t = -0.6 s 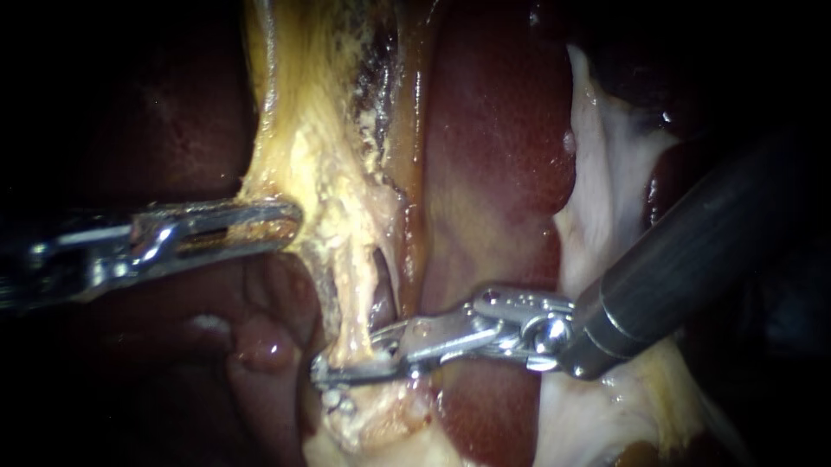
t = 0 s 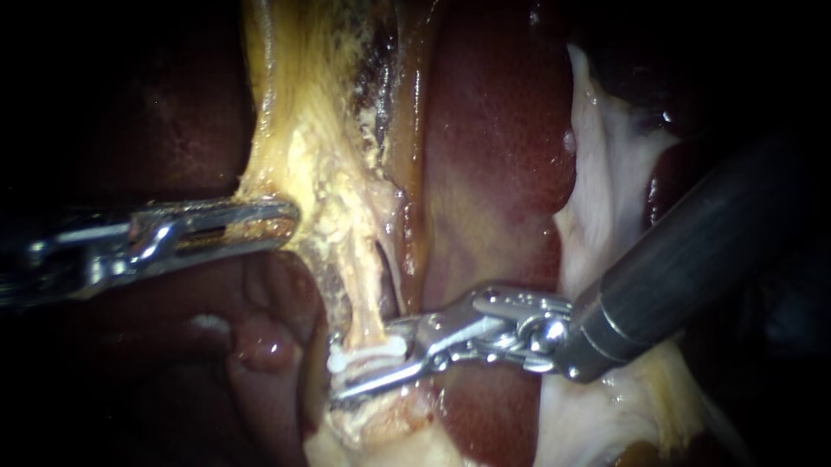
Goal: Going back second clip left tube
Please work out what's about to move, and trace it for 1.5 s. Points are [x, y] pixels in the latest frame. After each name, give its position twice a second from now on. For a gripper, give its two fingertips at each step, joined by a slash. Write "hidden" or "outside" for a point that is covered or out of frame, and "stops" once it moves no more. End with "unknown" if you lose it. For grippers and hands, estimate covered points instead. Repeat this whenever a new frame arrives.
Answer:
yellowish gallbladder with tubes: [338, 162] [334, 162] [347, 165] [360, 168]
left gripper: [297, 210]/[295, 236] [292, 210]/[290, 237] [315, 205]/[313, 229] [339, 199]/[336, 220]
right gripper: [335, 342]/[334, 398] [395, 314]/[404, 381] [427, 277]/[437, 353] [460, 240]/[471, 325]

